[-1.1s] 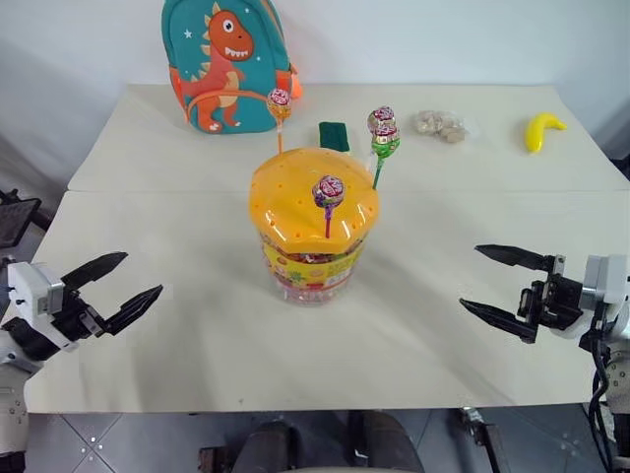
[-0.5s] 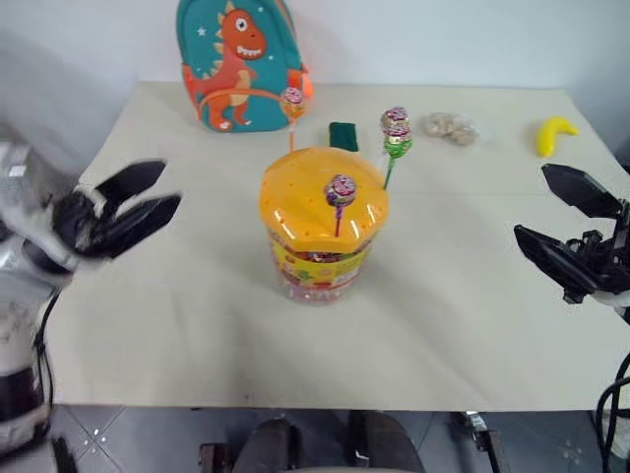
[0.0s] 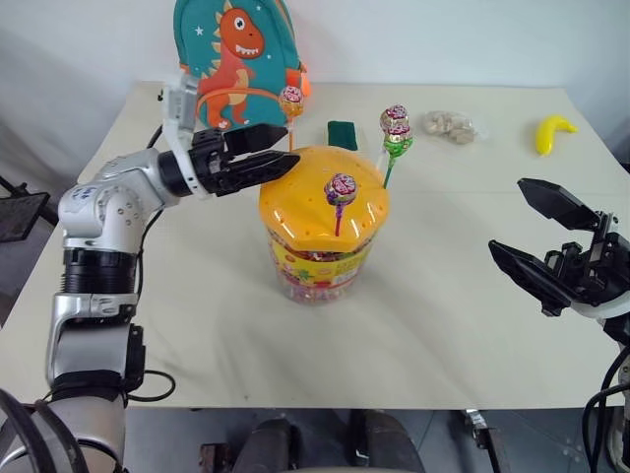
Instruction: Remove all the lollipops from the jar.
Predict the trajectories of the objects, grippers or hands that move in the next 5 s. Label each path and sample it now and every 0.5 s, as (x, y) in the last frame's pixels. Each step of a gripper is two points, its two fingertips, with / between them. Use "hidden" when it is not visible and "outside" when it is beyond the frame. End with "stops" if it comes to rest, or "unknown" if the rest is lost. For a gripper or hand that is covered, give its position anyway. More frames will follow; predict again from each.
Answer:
orange lollipop: (291, 112) (266, 54) (161, 175) (117, 286) (130, 290) (115, 285) (116, 285) (122, 285) hidden hidden (123, 285)
green lollipop: (396, 151) (395, 148) (397, 149) (393, 150) (382, 149) (373, 149) (395, 151) (497, 180) (512, 261) (508, 280) (511, 282)
brown lollipop with white stick: (392, 130) (387, 128) (386, 128) (379, 130) (368, 130) (362, 129) (364, 127) (371, 127) (370, 128) (373, 128) (377, 128)
purple lollipop: (340, 199) (347, 199) (354, 201) (348, 202) (336, 203) (332, 203) (334, 203) (344, 203) stops
left gripper: (288, 130)/(300, 158) (286, 69)/(290, 79) (177, 183)/(181, 187) (119, 292)/(129, 298) (133, 276)/(149, 292) (170, 178)/(181, 212) (184, 189)/(191, 225) (190, 212)/(193, 253) (195, 220)/(199, 263) (191, 214)/(196, 254) (180, 200)/(187, 237)
right gripper: (518, 181)/(489, 242) (504, 170)/(470, 233) (472, 188)/(447, 249) (450, 209)/(439, 274) (433, 201)/(428, 266) (385, 138)/(364, 178) (385, 159)/(376, 169) (487, 188)/(484, 192) (513, 257)/(501, 273) (473, 215)/(452, 246) (389, 117)/(373, 148)

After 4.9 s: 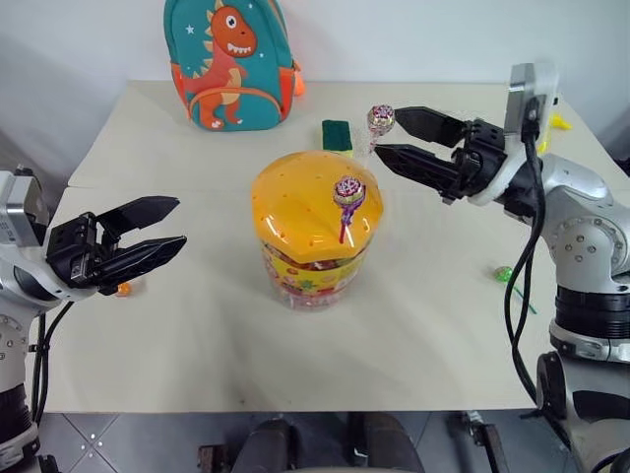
green lollipop: (511, 282) (511, 282) (511, 282) (511, 282) (511, 282) (511, 282) (511, 282) (511, 282) (507, 281) (499, 279) (487, 275)
brown lollipop with white stick: (379, 129) (370, 125) (441, 179) (434, 229) (430, 236) (430, 236) hidden (430, 236) stops
purple lollipop: (348, 202) (343, 202) (349, 201) (344, 200) (345, 200) (346, 201) (345, 201) (459, 133) (516, 192) (520, 246) (521, 269)
left gripper: (180, 201)/(187, 238) (178, 194)/(186, 231) (196, 197)/(203, 236) (212, 212)/(217, 252) (203, 216)/(208, 254) (202, 214)/(206, 252) (211, 221)/(213, 259) (213, 217)/(214, 258) (210, 221)/(213, 264) (201, 229)/(208, 268) (190, 232)/(201, 266)
right gripper: (393, 112)/(374, 148) (375, 136)/(367, 148) (475, 115)/(472, 120) (521, 212)/(519, 217) (499, 212)/(487, 236) (371, 179)/(367, 252) (324, 198)/(322, 248) (436, 142)/(433, 160) (512, 193)/(504, 203) (533, 228)/(511, 256) (552, 218)/(525, 256)

